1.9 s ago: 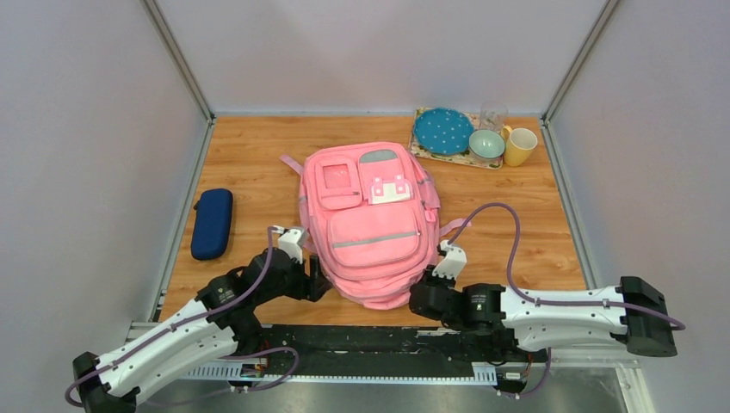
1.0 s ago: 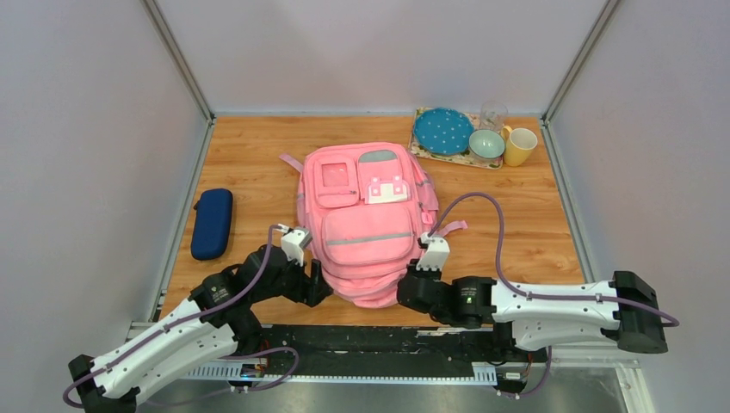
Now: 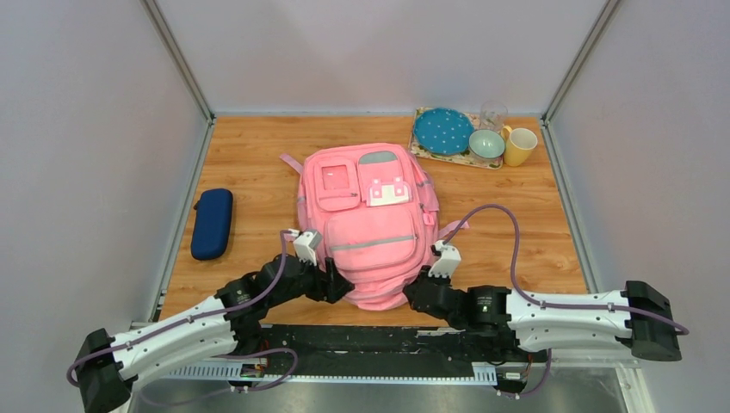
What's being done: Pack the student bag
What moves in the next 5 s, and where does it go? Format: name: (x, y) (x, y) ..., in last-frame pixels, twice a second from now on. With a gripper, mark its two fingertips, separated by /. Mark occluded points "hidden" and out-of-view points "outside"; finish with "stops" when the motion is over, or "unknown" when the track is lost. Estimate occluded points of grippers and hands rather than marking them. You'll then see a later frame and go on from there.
robot's left gripper: (334, 279)/(354, 285) (339, 255)/(363, 265) (341, 269)/(359, 288) (365, 271)/(378, 297) (376, 268)/(383, 283) (372, 282)/(372, 282) (349, 282)/(349, 282) (343, 280)/(354, 293) (357, 283)/(368, 299) (365, 289)/(365, 289) (340, 295)/(340, 295)
robot's right gripper: (406, 289)/(406, 289) (412, 267)/(412, 267) (413, 265)/(413, 265) (412, 268)/(412, 268) (405, 273)/(405, 273) (408, 277)/(408, 277) (422, 276)/(422, 276) (422, 277)/(422, 277) (424, 275)/(424, 275) (423, 275)/(423, 275) (428, 269)/(428, 269)

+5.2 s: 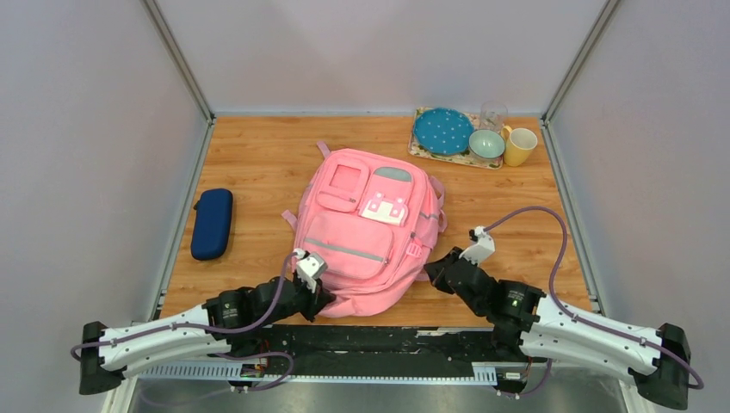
robot's left gripper: (334, 295)/(334, 295) (328, 294)/(328, 294) (325, 295)/(325, 295) (315, 282)/(315, 282) (316, 282)/(316, 282) (316, 282)/(316, 282) (313, 283)/(313, 283) (314, 285)/(314, 285) (311, 283)/(311, 283) (313, 282)/(313, 282) (333, 283)/(333, 283)
robot's right gripper: (429, 265)/(429, 265) (429, 263)/(429, 263) (466, 263)/(466, 263) (457, 264)/(465, 268) (416, 273)/(426, 272) (408, 280)/(421, 276) (405, 279)/(416, 276) (403, 277)/(408, 274) (408, 272)/(408, 272) (417, 261)/(417, 261) (435, 258)/(435, 258)

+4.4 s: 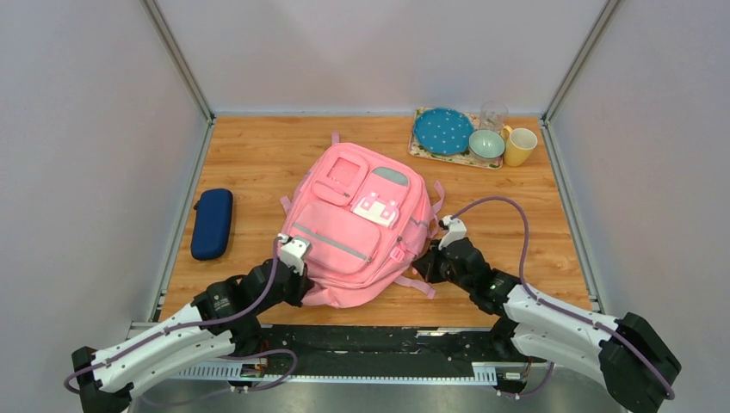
pink backpack: (356, 224) (361, 221) (363, 222) (359, 227) (356, 231) (360, 234) (370, 236) (379, 238) stops
robot's left gripper: (312, 282)/(312, 282) (330, 286)/(330, 286) (330, 288)/(330, 288) (330, 296)/(330, 296) (326, 299)/(326, 299) (324, 300)/(324, 300) (322, 289)/(322, 289) (307, 285)/(329, 291) (298, 280)/(322, 285) (311, 272)/(335, 279) (322, 265)/(345, 276)
robot's right gripper: (415, 262)/(415, 262) (434, 258)/(434, 258) (434, 259)/(452, 267) (436, 241)/(451, 254) (415, 218)/(428, 232) (414, 224)/(414, 224) (440, 251)/(440, 251) (439, 260)/(453, 271) (446, 266)/(466, 281) (456, 261)/(478, 277) (458, 263)/(479, 280)

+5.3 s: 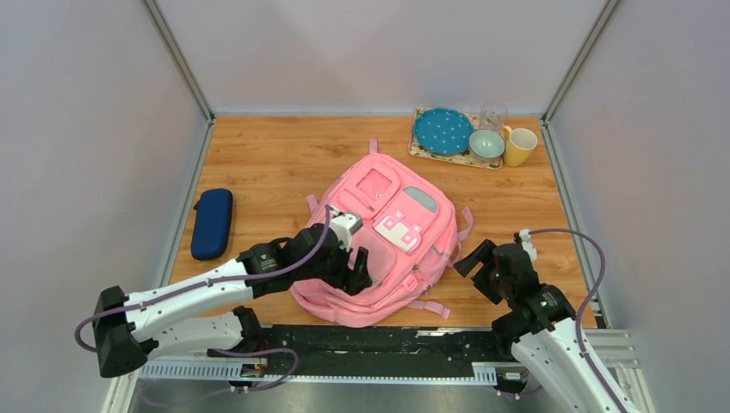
pink backpack: (376, 240) (376, 240) (376, 240) (374, 233) (377, 228) (375, 229) (371, 229) stops
robot's left gripper: (349, 269)/(371, 282) (385, 277)/(405, 289) (385, 299)/(404, 310) (361, 292)/(382, 301) (352, 282)/(372, 290) (387, 274)/(407, 284) (376, 274)/(395, 283) (371, 273)/(389, 281) (375, 273)/(382, 276) stops
robot's right gripper: (456, 265)/(476, 282) (440, 253)/(457, 269) (437, 254)/(442, 260) (434, 261)/(434, 261) (434, 264)/(434, 264) (427, 269)/(427, 269) (416, 272)/(416, 272) (412, 273)/(412, 273) stops

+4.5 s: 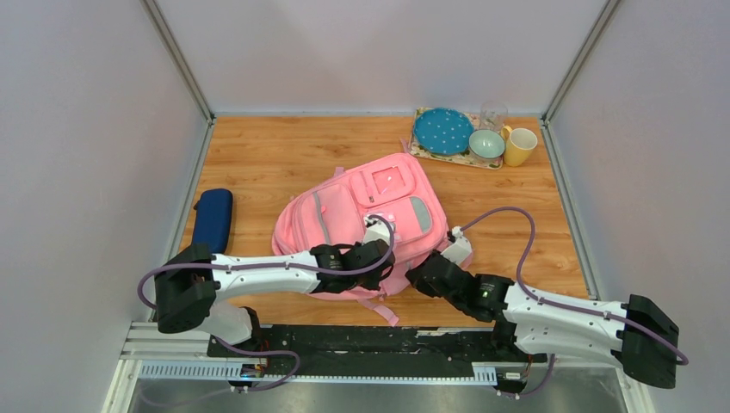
pink backpack: (366, 228) (365, 228) (366, 227) (367, 226) (368, 225) (368, 226) (369, 228) (372, 230) (382, 226) (387, 224) (377, 227)
robot's left gripper: (376, 274)/(380, 276) (377, 274)/(377, 274) (361, 274)/(361, 274) (348, 277)/(348, 277) (347, 284)/(347, 284) (351, 291)/(351, 291) (358, 294)/(358, 294) (363, 296)/(363, 296) (351, 283)/(351, 283) (334, 279)/(337, 280) (369, 287)/(381, 297)
robot's right gripper: (407, 274)/(407, 274) (408, 274)/(408, 274) (407, 272)/(407, 272) (419, 259)/(419, 259) (425, 246)/(430, 249) (420, 257)/(430, 263) (378, 269)/(390, 276) (380, 267)/(381, 267) (400, 252)/(400, 252) (412, 251)/(412, 251) (388, 260)/(388, 260)

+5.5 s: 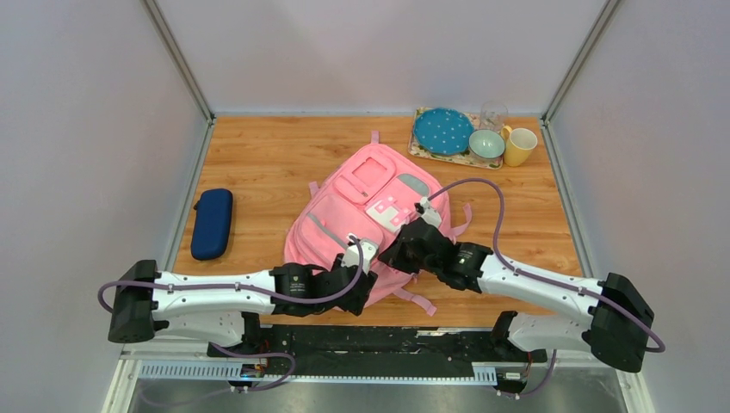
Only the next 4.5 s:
pink backpack: (370, 226) (368, 226) (368, 226) (373, 225) (377, 223) (382, 223) (387, 227) stops
robot's left gripper: (351, 285)/(368, 296) (356, 286)/(360, 288) (357, 285)/(360, 287) (355, 282)/(355, 282) (333, 281)/(333, 281) (332, 277)/(332, 277) (355, 290)/(355, 290) (370, 293)/(370, 293) (373, 292)/(373, 292) (367, 283)/(367, 283)
robot's right gripper: (380, 257)/(380, 257) (378, 257)/(378, 257) (378, 257)/(378, 257) (381, 252)/(381, 252) (395, 249)/(395, 249) (403, 242)/(411, 246) (395, 272)/(408, 280) (395, 274)/(406, 283) (395, 275)/(407, 284) (411, 264)/(411, 264)

